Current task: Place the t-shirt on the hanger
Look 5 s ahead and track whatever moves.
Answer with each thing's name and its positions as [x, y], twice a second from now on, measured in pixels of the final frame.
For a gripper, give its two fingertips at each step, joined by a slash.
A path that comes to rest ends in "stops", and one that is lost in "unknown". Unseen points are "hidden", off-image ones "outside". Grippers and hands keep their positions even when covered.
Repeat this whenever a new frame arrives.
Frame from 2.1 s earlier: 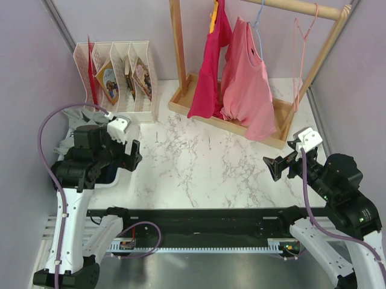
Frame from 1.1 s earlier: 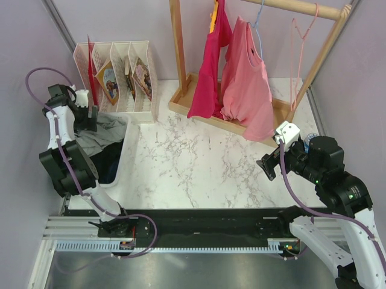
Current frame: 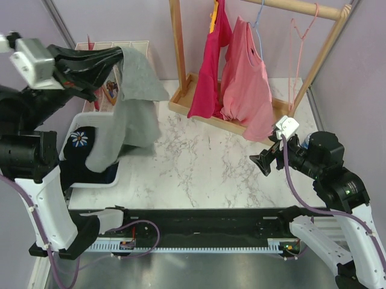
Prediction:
gray t-shirt: [130, 111] [182, 182] [191, 203] [189, 209] [189, 210] [189, 210] [199, 184] [207, 161] [201, 169] [197, 175] [197, 175]
robot's left gripper: [123, 48]/[123, 48] [148, 79]/[148, 79] [146, 138]/[149, 140] [147, 152]/[151, 164] [159, 169]/[158, 181] [171, 179]/[167, 188] [169, 164]/[169, 164] [169, 153]/[169, 153] [172, 173]/[173, 180] [183, 172]/[183, 186] [189, 180]/[189, 185]
robot's right gripper: [250, 155]/[267, 137] [239, 155]/[253, 135] [237, 173]/[244, 158] [217, 197]/[220, 185] [215, 198]/[216, 198] [217, 194]/[217, 194] [220, 172]/[220, 172] [239, 125]/[239, 125] [235, 151]/[235, 151] stops

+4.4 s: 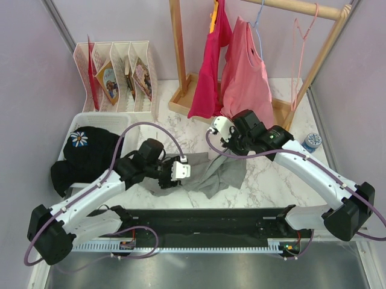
pink wire hanger: [300, 57] [300, 57] [300, 57] [300, 57] [300, 57] [299, 57] [300, 57] [300, 58] [303, 61] [290, 100] [252, 159]
robot's left gripper: [183, 171]/[182, 185] [189, 180]/[189, 186] [188, 177]/[188, 177] [175, 159]/[175, 159] [180, 163]/[180, 163] [181, 164]/[181, 164] [180, 166]/[180, 166] stops
robot's right gripper: [233, 149]/[233, 149] [233, 149]/[233, 149] [236, 153]/[236, 153] [237, 159]/[237, 159] [234, 163]/[244, 141] [289, 71]/[319, 70] [294, 53]/[317, 58] [290, 58]/[302, 60] [300, 56]/[300, 56] [296, 109]/[296, 109] [261, 163]/[261, 163]

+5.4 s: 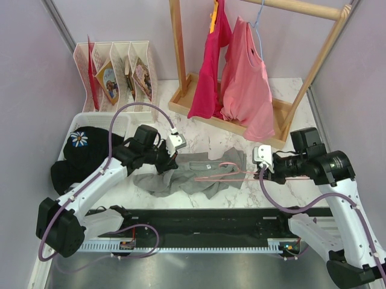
pink wire hanger: [249, 175] [248, 172] [242, 165] [239, 164] [229, 162] [211, 162] [203, 159] [197, 158] [196, 159] [194, 158] [193, 157]
robot's left gripper: [178, 166]/[178, 166] [176, 168]/[176, 168] [176, 167]/[176, 167] [177, 166]/[177, 166] [177, 168]/[177, 168] [180, 163]/[180, 163] [179, 162]/[179, 165] [171, 146]/[172, 159] [176, 154]/[175, 163] [181, 157]/[181, 160] [188, 156]/[188, 157]
robot's right gripper: [254, 175]/[254, 175] [254, 171]/[254, 171] [251, 163]/[251, 163] [246, 163]/[246, 163] [235, 161]/[235, 161] [223, 162]/[223, 162] [215, 159]/[215, 159] [213, 159]/[213, 159] [213, 160]/[213, 160] [209, 159]/[209, 159] [201, 158]/[201, 158]

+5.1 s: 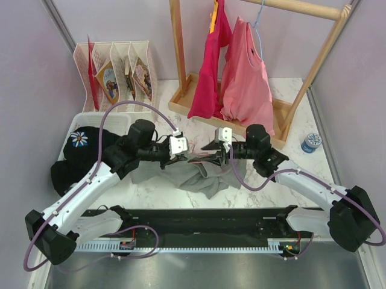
pink wire hanger: [193, 157] [193, 151] [192, 147] [190, 145] [186, 145] [183, 149] [183, 156] [184, 157] [186, 157] [188, 158] [189, 158]
robot's left gripper: [187, 158]/[187, 158] [182, 151]/[182, 151] [182, 148]/[182, 148] [181, 147]/[181, 147] [175, 146]/[175, 146] [172, 156]/[172, 156] [166, 158]/[166, 158] [176, 154]/[176, 154] [179, 156]/[179, 156] [183, 158]/[183, 158] [184, 159]/[184, 159]
robot's right gripper: [200, 159]/[201, 150] [223, 149]/[237, 136] [202, 172]/[218, 160] [198, 164]/[215, 155] [227, 149]/[227, 149] [231, 146]/[231, 146] [229, 146]/[229, 146] [206, 149]/[206, 149] [203, 158]/[205, 153] [211, 163]/[213, 150] [201, 159]/[202, 145]

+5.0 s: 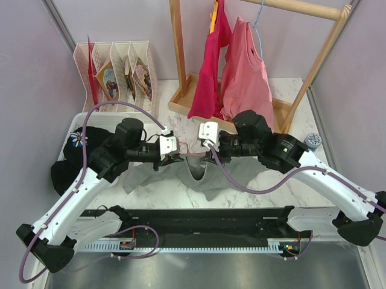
gray t-shirt: [197, 173] [198, 173] [198, 174] [208, 177] [228, 180] [261, 176] [281, 150] [283, 123] [283, 102] stops
pink wire hanger: [189, 158] [189, 158] [188, 158] [202, 160] [237, 167] [277, 164] [292, 114] [300, 72] [306, 40] [303, 43] [301, 45]
robot's left gripper: [184, 159]/[184, 159] [184, 160]/[184, 160] [183, 160]/[183, 161] [166, 157]/[168, 166] [161, 152]/[165, 172] [165, 146]/[169, 167] [168, 145]/[171, 167] [166, 147]/[170, 170] [166, 150]/[171, 172] [166, 154]/[170, 176] [166, 155]/[171, 177]
robot's right gripper: [201, 159]/[202, 145] [197, 156]/[197, 156] [199, 158]/[199, 158] [216, 156]/[216, 156] [249, 167]/[249, 167] [294, 169]/[294, 169] [304, 126]/[304, 126] [305, 69]/[305, 69] [318, 37]/[318, 37] [304, 44]/[304, 44] [299, 59]/[311, 57]

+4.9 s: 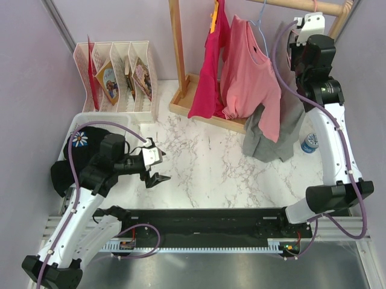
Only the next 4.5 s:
gray t-shirt: [282, 102] [282, 102] [282, 99] [283, 98] [286, 91] [288, 80] [285, 69] [283, 66] [283, 71] [283, 75]
light pink t-shirt: [250, 81] [250, 81] [250, 81] [250, 80] [250, 78] [247, 74] [244, 69] [242, 69] [241, 74] [241, 77]
robot's right gripper: [302, 52]/[305, 52] [290, 86]/[317, 79] [279, 176]/[287, 155] [274, 176]/[278, 157] [274, 151]/[274, 151] [281, 106]/[281, 106] [278, 83]/[278, 83] [279, 82]/[279, 82] [269, 124]/[283, 112] [266, 148]/[279, 128]

